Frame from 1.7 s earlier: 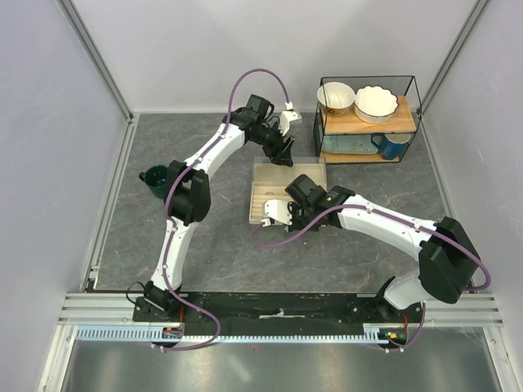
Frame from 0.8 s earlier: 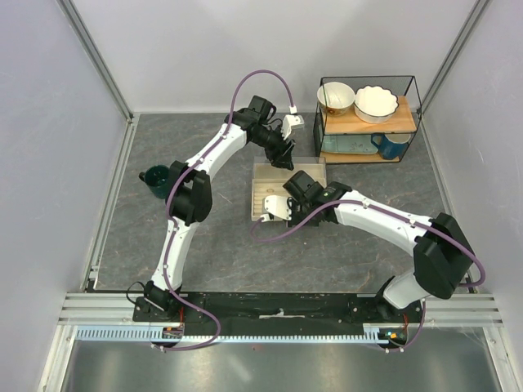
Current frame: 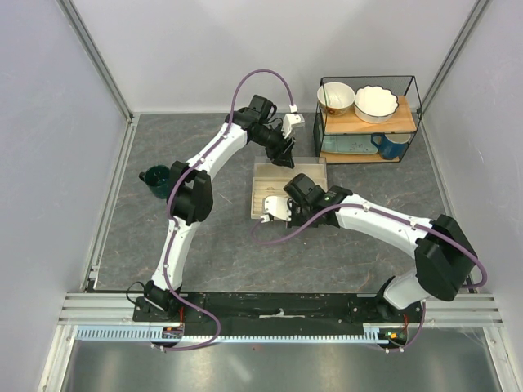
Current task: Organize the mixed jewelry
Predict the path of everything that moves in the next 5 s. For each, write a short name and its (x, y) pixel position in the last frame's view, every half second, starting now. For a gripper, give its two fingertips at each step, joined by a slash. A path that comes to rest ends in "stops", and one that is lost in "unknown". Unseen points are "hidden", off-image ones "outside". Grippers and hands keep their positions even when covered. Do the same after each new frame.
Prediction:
beige jewelry box with clear lid: (289, 190) (289, 189) (290, 188) (292, 186) (294, 186) (295, 186) (295, 186) (294, 185) (294, 185) (296, 183) (297, 181)
robot's left gripper: (291, 160)/(294, 168) (292, 159)/(295, 167) (293, 159)/(296, 166) (294, 157)/(297, 165) (298, 158)/(300, 165) (300, 158)/(302, 164) (301, 157)/(303, 163) (303, 157)/(306, 163) (306, 158)/(307, 163) stops
robot's right gripper: (305, 216)/(305, 216) (304, 215)/(304, 215) (305, 213)/(305, 213) (306, 211)/(306, 211) (310, 211)/(310, 211) (311, 210)/(311, 210) (310, 209)/(310, 209) (307, 208)/(307, 208) (307, 205)/(307, 205) (308, 199)/(308, 199) (308, 203)/(311, 190)

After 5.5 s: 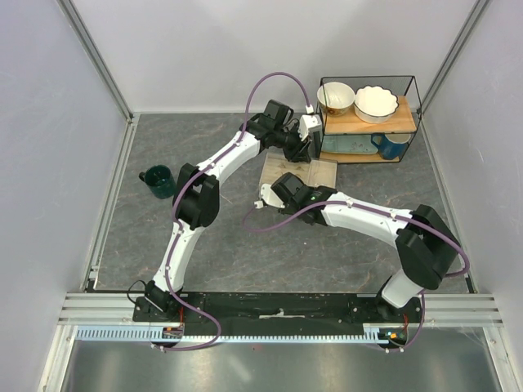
beige jewelry box with clear lid: (297, 181) (297, 183) (298, 184) (298, 184) (298, 185) (297, 188) (295, 192) (292, 198) stops
robot's left gripper: (309, 159)/(311, 163) (309, 161)/(311, 165) (310, 162)/(311, 167) (310, 163)/(311, 167) (309, 163)/(311, 167) (306, 164)/(308, 168) (301, 167)/(303, 172) (268, 152)/(277, 162) (201, 112)/(219, 118) (157, 102)/(179, 104) (160, 102)/(182, 105)
robot's right gripper: (308, 201)/(310, 191) (308, 206)/(310, 194) (309, 199)/(312, 185) (309, 200)/(314, 182) (313, 200)/(317, 182) (313, 201)/(317, 183) (313, 205)/(319, 184) (318, 185)/(336, 161) (363, 128)/(396, 120) (377, 93)/(415, 90) (376, 92)/(414, 89)

